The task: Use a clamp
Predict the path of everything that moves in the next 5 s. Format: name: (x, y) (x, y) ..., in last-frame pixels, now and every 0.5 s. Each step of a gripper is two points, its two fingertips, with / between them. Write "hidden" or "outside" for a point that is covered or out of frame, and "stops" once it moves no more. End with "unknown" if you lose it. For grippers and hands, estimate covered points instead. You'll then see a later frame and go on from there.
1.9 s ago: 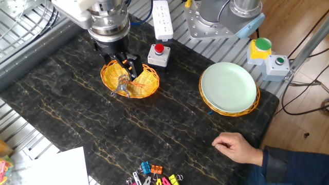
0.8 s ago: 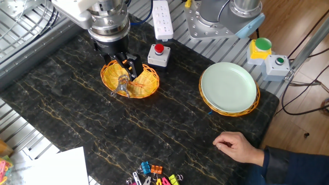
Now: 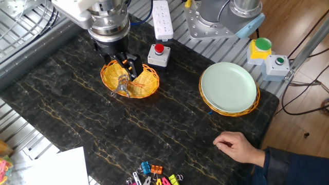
gripper: (122, 72)/(122, 72) (110, 79)/(109, 79) (105, 76)/(104, 75) (120, 74)/(91, 62) (119, 72)/(95, 65) (122, 71)/(99, 66) (123, 68)/(100, 63) (122, 68)/(99, 63) (125, 74)/(102, 69) (128, 79)/(106, 74) (127, 76)/(104, 72)

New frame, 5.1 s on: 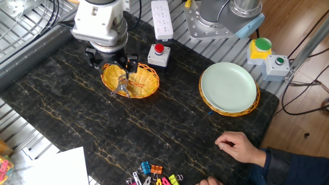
oval orange wicker basket: (130, 79) (130, 79) (130, 79) (130, 79) (130, 79) (130, 79) (130, 79) (130, 79) (133, 80) (139, 81) (139, 81)
gripper: (128, 76)/(105, 72) (127, 75)/(105, 70) (130, 82)/(108, 78) (131, 86)/(109, 82) (133, 90)/(111, 87) (133, 93)/(111, 90) (133, 95)/(111, 91) (131, 96)/(111, 92) (126, 96)/(116, 94) (122, 95)/(122, 95) (124, 94)/(124, 94)

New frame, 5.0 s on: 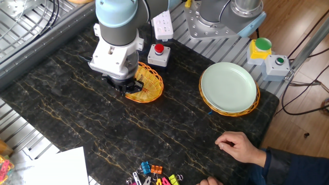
metal spring clamp: (125, 85) (121, 83) (111, 83) (104, 85) (106, 87) (108, 89) (107, 90) (107, 91) stops
gripper: (124, 93)/(124, 93) (120, 90)/(120, 90) (110, 90)/(109, 90) (104, 92)/(104, 92) (108, 95)/(106, 95) (112, 96)/(105, 95) (112, 96)/(105, 95) (116, 98)/(102, 97) (118, 97)/(102, 96) (123, 93)/(100, 94) (125, 92)/(99, 94)

